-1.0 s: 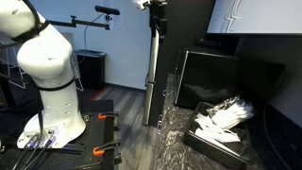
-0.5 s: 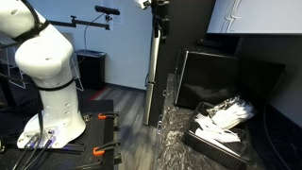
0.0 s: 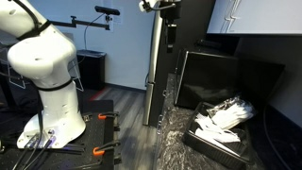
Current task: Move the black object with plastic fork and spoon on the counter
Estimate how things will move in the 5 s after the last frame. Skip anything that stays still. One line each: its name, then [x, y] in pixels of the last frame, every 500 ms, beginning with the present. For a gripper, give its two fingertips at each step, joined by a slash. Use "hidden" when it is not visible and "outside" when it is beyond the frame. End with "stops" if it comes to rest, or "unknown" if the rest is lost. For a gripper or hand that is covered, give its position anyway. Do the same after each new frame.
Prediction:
black tray of plastic cutlery: [218, 134] [218, 134] [218, 134] [218, 134] [218, 134] [218, 134] [218, 134] [218, 134] [218, 134] [223, 145] [222, 153]
gripper: [170, 52]/[168, 43] [172, 74]/[175, 61] [172, 93]/[179, 80] [173, 110]/[183, 97] [173, 111]/[183, 99] [185, 122]/[196, 107] [183, 138]/[195, 124] [190, 146]/[199, 134] [197, 143]/[200, 140] [199, 148]/[201, 146] [188, 165]/[190, 162]

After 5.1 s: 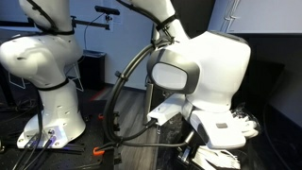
black tray of plastic cutlery: [222, 155] hidden hidden hidden hidden hidden hidden hidden hidden [247, 167] [246, 167]
gripper: [185, 167]/[187, 163] outside outside outside outside outside outside outside outside outside [203, 164]/[205, 141]

